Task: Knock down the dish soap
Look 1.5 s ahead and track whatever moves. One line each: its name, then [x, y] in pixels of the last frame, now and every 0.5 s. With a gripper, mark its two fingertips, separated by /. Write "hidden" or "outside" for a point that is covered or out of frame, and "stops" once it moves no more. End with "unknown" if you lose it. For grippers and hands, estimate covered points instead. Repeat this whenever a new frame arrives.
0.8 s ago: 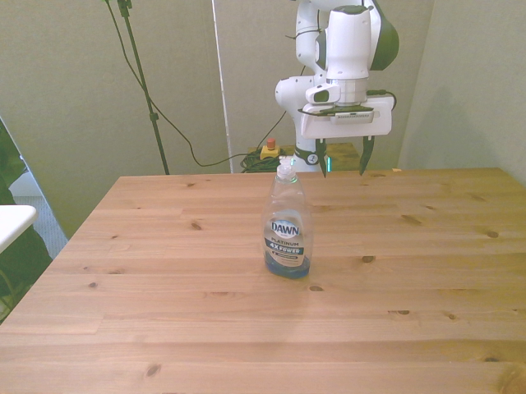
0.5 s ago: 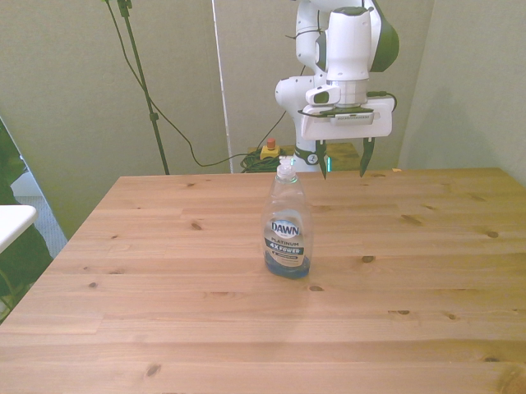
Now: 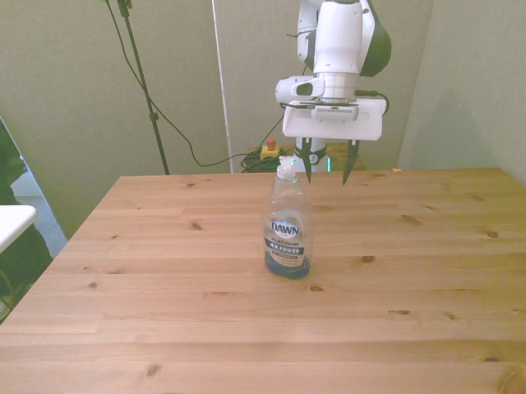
clear Dawn dish soap bottle: [288, 225] [288, 225] [286, 227] [280, 277]
robot gripper: [310, 183]/[344, 185] [290, 199]/[307, 201] [284, 216]/[287, 217] [273, 241]/[275, 242]

